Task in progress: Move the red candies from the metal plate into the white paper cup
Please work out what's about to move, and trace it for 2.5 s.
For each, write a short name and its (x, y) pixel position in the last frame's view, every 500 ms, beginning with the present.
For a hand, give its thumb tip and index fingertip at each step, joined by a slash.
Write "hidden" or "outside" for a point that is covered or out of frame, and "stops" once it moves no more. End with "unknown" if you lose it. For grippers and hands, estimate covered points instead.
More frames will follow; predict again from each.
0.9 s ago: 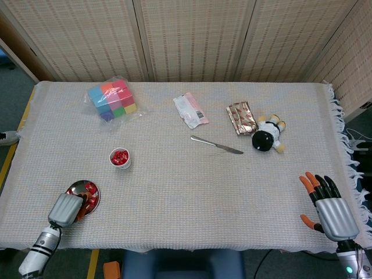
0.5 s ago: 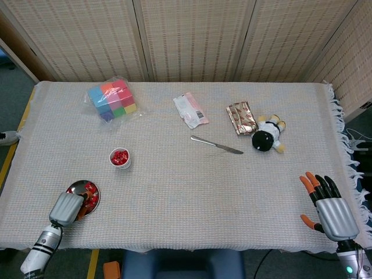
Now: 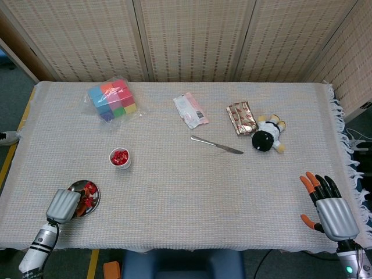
red wrapped candy: (88, 202) (87, 188) (114, 166) (117, 157) stops
left robot hand: (85, 205)/(88, 192) (86, 193)/(89, 179) (114, 169)/(117, 159) (114, 161)/(119, 151) (114, 156)/(119, 145) (95, 173)/(97, 151)

